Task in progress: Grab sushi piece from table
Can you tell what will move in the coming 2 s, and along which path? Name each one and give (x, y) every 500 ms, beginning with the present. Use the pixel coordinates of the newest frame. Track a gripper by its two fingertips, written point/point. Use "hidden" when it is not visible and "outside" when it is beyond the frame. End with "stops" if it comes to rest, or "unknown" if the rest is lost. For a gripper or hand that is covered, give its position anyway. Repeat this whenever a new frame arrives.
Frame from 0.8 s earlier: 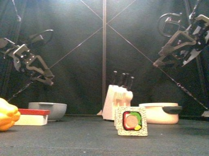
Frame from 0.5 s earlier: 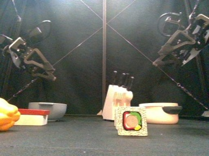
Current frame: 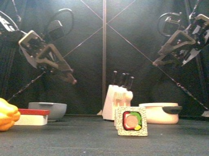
left gripper: (73, 71)/(75, 83) (108, 94)/(106, 100) (118, 104)/(114, 108) (126, 113)/(121, 114) (126, 117)/(122, 115)

